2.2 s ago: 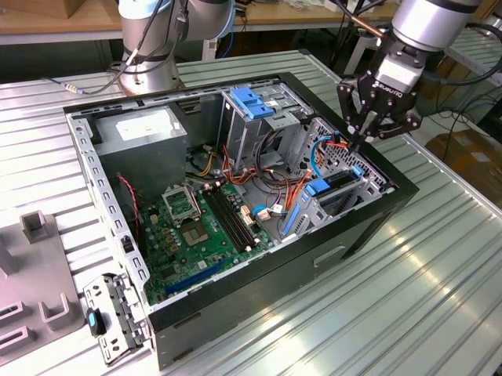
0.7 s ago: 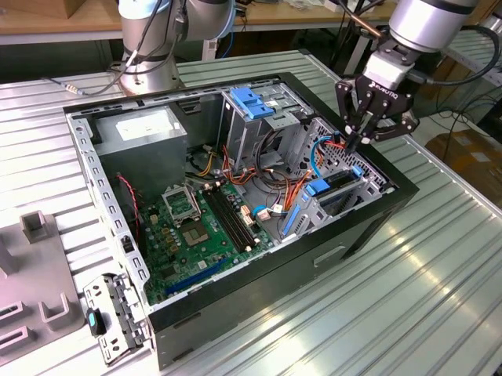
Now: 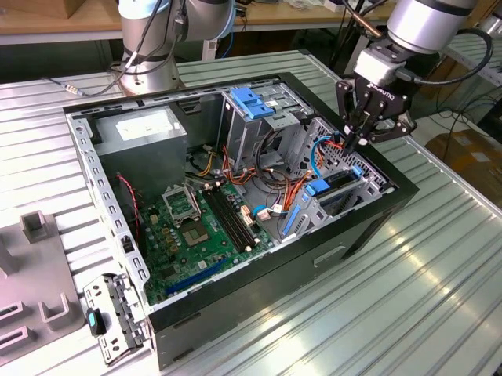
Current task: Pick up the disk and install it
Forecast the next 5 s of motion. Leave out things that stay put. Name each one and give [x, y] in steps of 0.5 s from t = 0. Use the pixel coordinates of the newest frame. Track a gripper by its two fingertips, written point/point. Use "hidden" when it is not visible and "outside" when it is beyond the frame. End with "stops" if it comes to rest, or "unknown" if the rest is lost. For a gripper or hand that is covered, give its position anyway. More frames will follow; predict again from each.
multicolored SATA power cable: [331, 146] [331, 146] [330, 147] [330, 148] [330, 149] [329, 151] [330, 153] [330, 155] stops
gripper: [350, 146]/[353, 149] [350, 147]/[352, 149] [345, 148]/[348, 151] [345, 151]/[347, 153] [345, 154]/[348, 157] [344, 155]/[347, 158] [348, 160]/[350, 163] [346, 163]/[348, 166] stops

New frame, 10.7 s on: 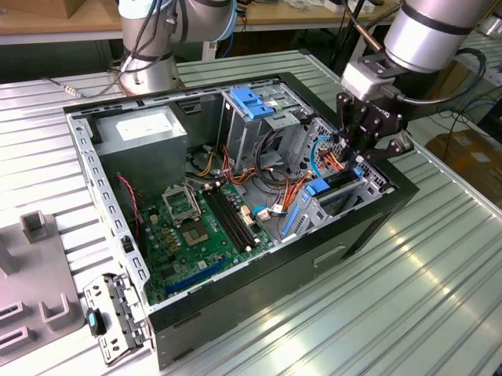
gripper: [348, 161]/[351, 164] [357, 151]/[357, 151] [362, 142]/[363, 143] [359, 141]/[360, 141] [351, 139]/[351, 139] [342, 133]/[343, 134] [338, 127]/[338, 128] [339, 129]/[339, 129] [337, 128]/[340, 131] [336, 129]/[340, 132] [334, 129]/[340, 135]

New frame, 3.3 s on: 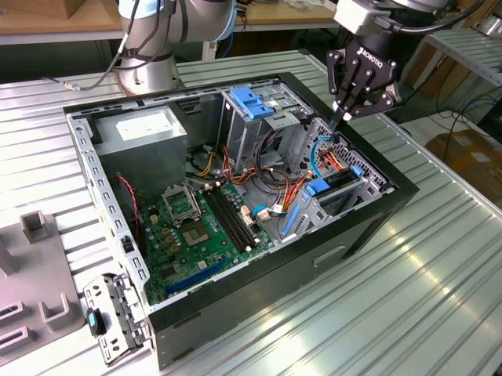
gripper: [338, 128]/[338, 128] [339, 129]/[339, 129] [337, 128]/[340, 131] [334, 128]/[340, 134] [335, 131]/[341, 137] [333, 132]/[339, 137] [333, 134]/[340, 139] [335, 138]/[337, 139] [335, 140]/[336, 141] [334, 142]/[337, 144] [333, 144]/[337, 147]

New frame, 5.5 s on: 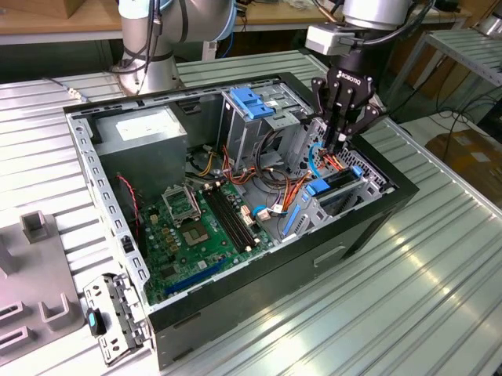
gripper: [331, 147]/[338, 151] [333, 150]/[336, 152] [334, 152]/[337, 154] [336, 158]/[339, 160] [334, 160]/[337, 162] [336, 164]/[339, 166] [338, 169]/[340, 171] stops

